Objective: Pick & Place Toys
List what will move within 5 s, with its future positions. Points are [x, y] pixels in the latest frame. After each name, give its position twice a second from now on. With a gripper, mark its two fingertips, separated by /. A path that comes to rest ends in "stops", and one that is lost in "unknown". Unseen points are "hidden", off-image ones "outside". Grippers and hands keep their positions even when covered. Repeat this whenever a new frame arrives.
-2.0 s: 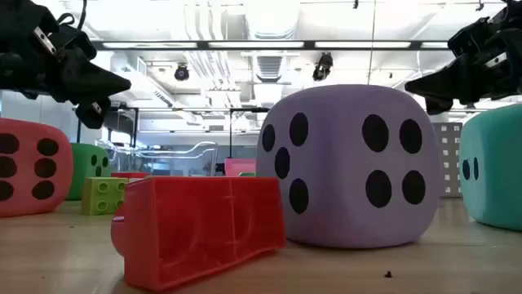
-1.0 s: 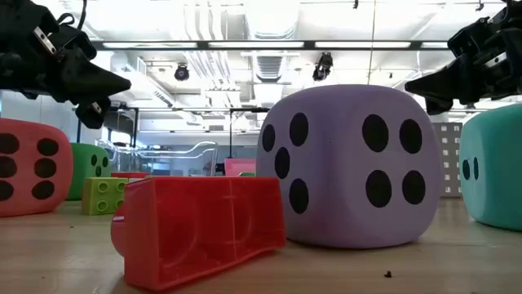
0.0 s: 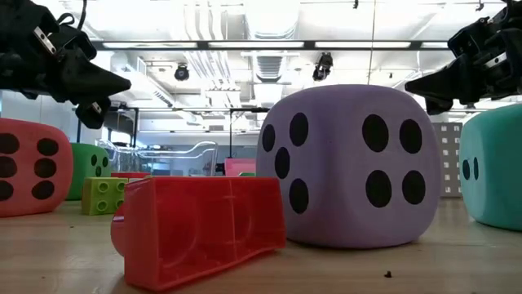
robot's left gripper: [129, 86]/[128, 86] [128, 86]/[128, 86] [136, 70]/[136, 69] [142, 57]/[142, 57] [158, 62]/[158, 61] [160, 68]/[160, 67] stops
robot's right gripper: [406, 89]/[405, 89] [405, 89]/[405, 89] [404, 75]/[403, 75] [415, 30]/[414, 31] [388, 24]/[388, 25] [353, 28]/[352, 28] [342, 22]/[341, 23] [312, 35]/[312, 36] [319, 58]/[320, 71] stops

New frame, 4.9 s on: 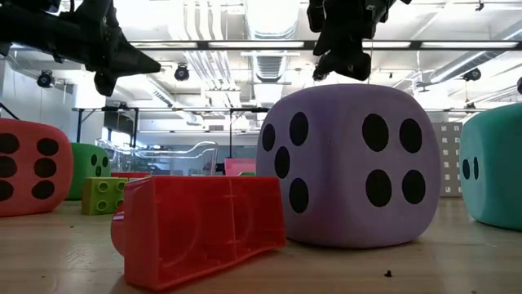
robot's right gripper: [317, 55]/[320, 72] [320, 62]/[324, 77] [321, 70]/[325, 82] [348, 64]/[347, 76] [369, 89]/[373, 100] [390, 123]/[400, 137] [394, 154]/[407, 156] [397, 176]/[409, 172] [404, 176]/[405, 175] [392, 151]/[392, 151] [386, 90]/[386, 90]

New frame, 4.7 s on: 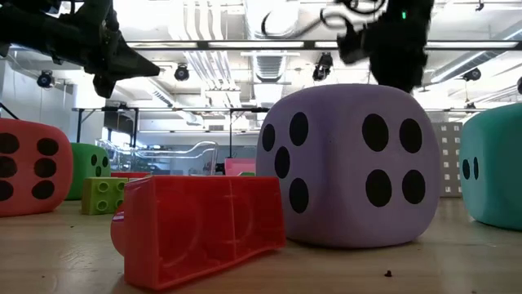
robot's right gripper: [384, 117]/[384, 117] [386, 88]/[386, 88] [396, 119]/[396, 119] [400, 147]/[400, 146] [390, 150]/[390, 150] [391, 162]/[391, 162] [388, 171]/[388, 171] [391, 173]/[391, 173] [392, 173]/[391, 173] [391, 166]/[389, 167] [387, 133]/[388, 136]

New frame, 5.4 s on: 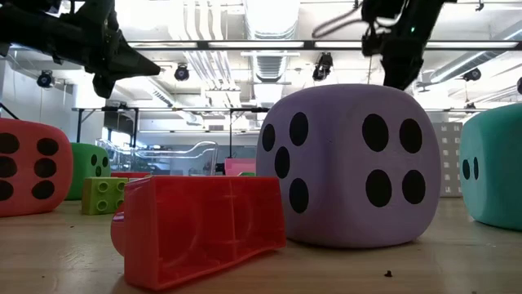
orange block: hidden hidden hidden hidden hidden hidden hidden [299, 80] [347, 78] [374, 88] hidden
robot's right gripper: [383, 101]/[385, 104] [341, 90]/[338, 94] [300, 130]/[294, 128] [298, 175]/[290, 172] [299, 184]/[290, 181] [304, 198]/[298, 194] [299, 171]/[294, 170] [304, 85]/[304, 89] [351, 87]/[353, 90] [373, 97]/[374, 99] [394, 133]/[392, 134]

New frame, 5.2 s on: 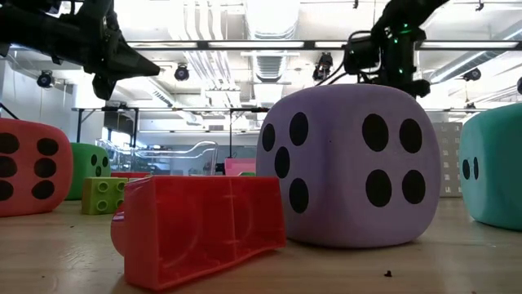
robot's right gripper: [397, 144]/[393, 144] [395, 159]/[389, 159] [388, 163]/[384, 163] [379, 161]/[377, 160] [392, 160]/[389, 160] [394, 158]/[391, 159] [406, 149]/[402, 153] [405, 149]/[401, 155] [407, 153]/[404, 159] [411, 158]/[408, 164] [410, 158]/[407, 164]

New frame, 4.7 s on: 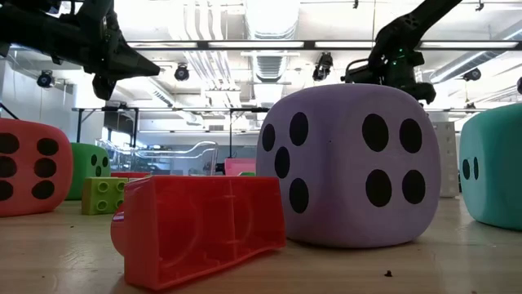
robot's left gripper: [159, 71]/[159, 71] [159, 71]/[159, 71] [159, 71]/[159, 71] [159, 71]/[159, 71] [159, 71]/[159, 71] [159, 71]/[159, 71] [159, 71]/[159, 70] [160, 76]/[162, 58] [136, 86]/[143, 68] [85, 126]/[101, 119] [73, 130]/[95, 125]
robot's right gripper: [410, 158]/[407, 164] [409, 157]/[406, 165] [406, 156]/[405, 166] [398, 150]/[399, 160] [390, 119]/[392, 129] [394, 91]/[389, 102] [411, 77]/[402, 89] [388, 67]/[375, 81] [324, 73]/[318, 91] [315, 89]/[313, 108] [318, 90]/[314, 109]

